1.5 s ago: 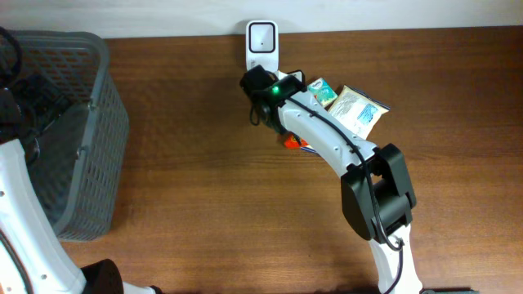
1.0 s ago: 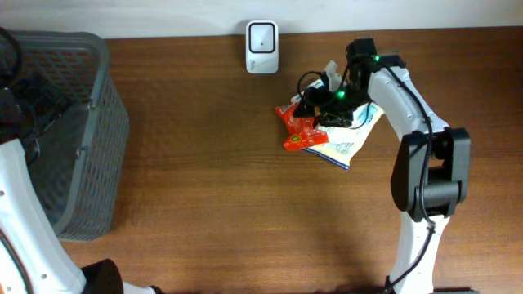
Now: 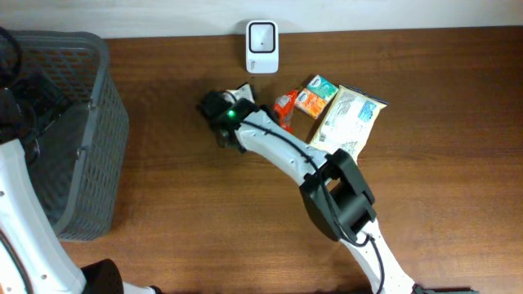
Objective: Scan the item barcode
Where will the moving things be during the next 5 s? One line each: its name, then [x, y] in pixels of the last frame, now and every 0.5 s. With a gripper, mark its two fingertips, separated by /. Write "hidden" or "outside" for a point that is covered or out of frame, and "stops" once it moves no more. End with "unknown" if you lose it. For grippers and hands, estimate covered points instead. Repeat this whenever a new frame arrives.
red snack bag: [284, 112] [287, 116] [289, 120] [291, 124] [281, 126] [280, 127] [285, 130] [285, 136] [278, 137] [272, 136] [281, 128]
robot's right gripper: [265, 121]/[276, 114] [269, 111]/[303, 111] [296, 120]/[296, 120] [258, 148]/[277, 135] [297, 118]/[297, 118] [278, 119]/[279, 119] [287, 99]/[287, 99] [289, 128]/[289, 128] [269, 140]/[276, 140] [263, 121]/[290, 120] [269, 136]/[274, 137]

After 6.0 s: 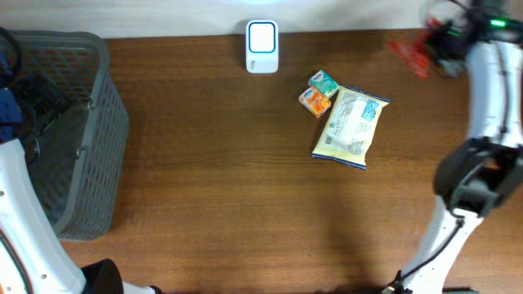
red snack bag: [413, 52] [518, 146] stops
pale yellow snack bag: [351, 127] [351, 127] [351, 127] [341, 128] [361, 145] [350, 149] [327, 113] [261, 141] [249, 96] [274, 32] [453, 88]
robot's right gripper: [422, 50]/[422, 50] [512, 121]/outside [371, 86]/[398, 100] [364, 117]/[364, 117] [352, 109]/[359, 111] [332, 142]/[366, 141] [326, 115]/[326, 115] [242, 160]/[242, 160] [237, 122]/[237, 122] [279, 27]/[279, 27] [493, 81]/[494, 82]

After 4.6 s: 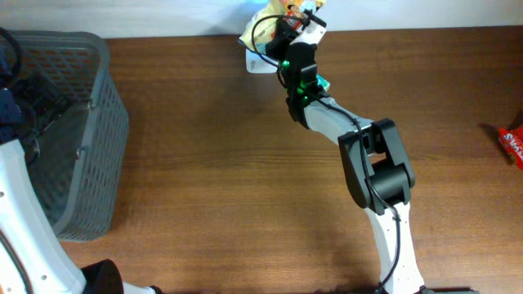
pale yellow snack bag: [279, 20] [496, 105] [494, 111] stops
orange tissue pack: hidden [311, 103] [311, 103] [307, 106] [302, 93] [293, 42] hidden hidden hidden [464, 171] [464, 171]
teal tissue pack: [314, 82] [314, 82] [314, 82] [313, 82] [313, 82] [314, 84] [314, 84] [314, 84] [314, 84] [314, 92] [313, 110]
robot's right gripper: [282, 18]/[282, 18] [515, 95]/[515, 96] [492, 34]/[511, 64] [302, 113]/[319, 115] [307, 105]/[319, 104] [289, 28]/[289, 27] [265, 33]/[265, 33] [446, 60]/[446, 60] [499, 117]/[521, 143] [328, 52]/[360, 56] [298, 82]/[331, 69]

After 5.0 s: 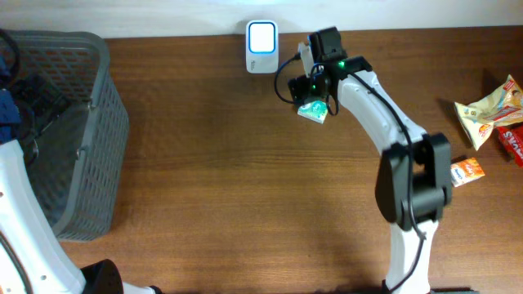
teal tissue pack: [313, 110] [311, 113] [297, 123] [269, 136] [275, 134] [262, 121] hidden hidden [476, 128] [493, 158] [493, 158]
robot's right gripper: [296, 90]/[325, 79] [302, 120]/[315, 104] [269, 114]/[269, 114] [287, 135]/[290, 137] [279, 130]/[291, 131] [270, 123]/[270, 123] [282, 31]/[283, 31] [300, 17]/[300, 17] [494, 146]/[505, 153] [431, 165]/[466, 195] [400, 182]/[433, 208]

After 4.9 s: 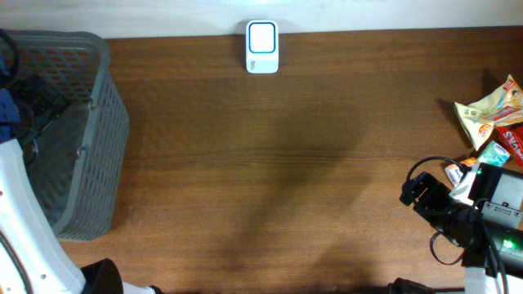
robot's left gripper: [2, 146]/[46, 102] [2, 147]/[46, 103] [2, 146]/[46, 102] [2, 146]/[46, 102] [2, 146]/[46, 102] [2, 146]/[46, 102] [20, 137]/[61, 93] [120, 176]/[166, 167] [115, 195]/[161, 188] [109, 187]/[156, 181] [122, 187]/[168, 184]
robot's right gripper: [406, 185]/[439, 212] [363, 176]/[396, 181] [377, 174]/[412, 178] [371, 178]/[414, 176] stops

